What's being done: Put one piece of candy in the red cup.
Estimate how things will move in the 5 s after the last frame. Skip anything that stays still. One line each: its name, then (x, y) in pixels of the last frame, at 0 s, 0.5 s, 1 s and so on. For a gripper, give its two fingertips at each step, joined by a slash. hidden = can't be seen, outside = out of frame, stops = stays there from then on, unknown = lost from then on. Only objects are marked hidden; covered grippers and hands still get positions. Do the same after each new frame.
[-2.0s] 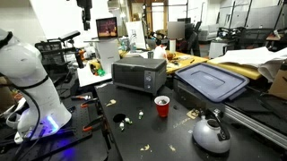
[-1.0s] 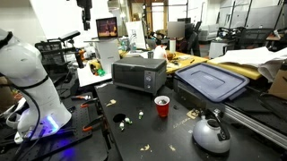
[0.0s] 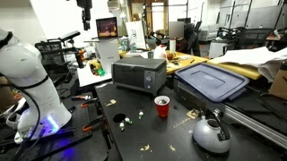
gripper: (89, 29)/(86, 30) (89, 29)/(86, 30) (89, 29)/(86, 30) (91, 30)/(89, 31) (100, 35)/(98, 35) (110, 44)/(108, 42) (118, 54)/(118, 51) (122, 61)/(124, 58) (124, 70)/(126, 65) (128, 82)/(132, 76) (129, 94)/(134, 87)

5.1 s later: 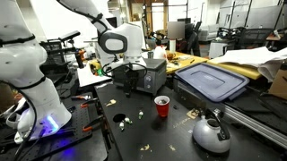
gripper: (129, 97)/(135, 89) (126, 105)/(133, 96) (123, 108)/(130, 99) (126, 106)/(133, 97) (129, 109)/(136, 100) (129, 109)/(136, 100) (129, 109)/(136, 100) (131, 109)/(137, 100) (135, 114)/(142, 104) (137, 118)/(145, 108) (139, 119)/(146, 111)

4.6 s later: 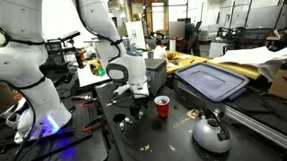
green and white wrapped candy: (141, 115) (141, 115) (141, 115) (140, 114) (139, 113) (139, 111) (139, 103) (141, 92) (146, 81) (152, 80) (157, 80)
gripper: (138, 119)/(146, 109) (139, 120)/(146, 112) (143, 117)/(144, 115) (143, 116)/(143, 116) (142, 115)/(142, 115) (143, 113)/(143, 113) (142, 106)/(142, 106) (143, 90)/(143, 90) (149, 82)/(149, 82) (155, 81)/(155, 81) (161, 80)/(161, 80)

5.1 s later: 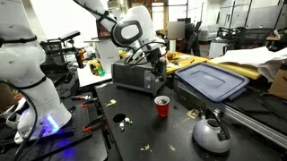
green and white wrapped candy: (159, 80) (169, 86) (169, 88) (167, 89) (165, 92) (165, 97) stops
gripper: (163, 81)/(163, 80) (174, 86)/(174, 86) (174, 90)/(175, 90) (172, 92)/(172, 91) (169, 93)/(169, 93) (166, 93)/(167, 92) (162, 94)/(166, 89) (155, 91)/(159, 85) (148, 86)/(151, 81) (144, 80)/(145, 77) (137, 76)/(138, 73)

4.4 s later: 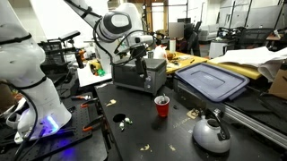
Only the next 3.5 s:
gripper: (145, 81)/(146, 77) (139, 77)/(140, 74) (132, 72)/(134, 69) (126, 65)/(128, 63) (118, 56)/(120, 55) (110, 48)/(114, 48) (112, 46)/(113, 46) (114, 46)/(113, 46)

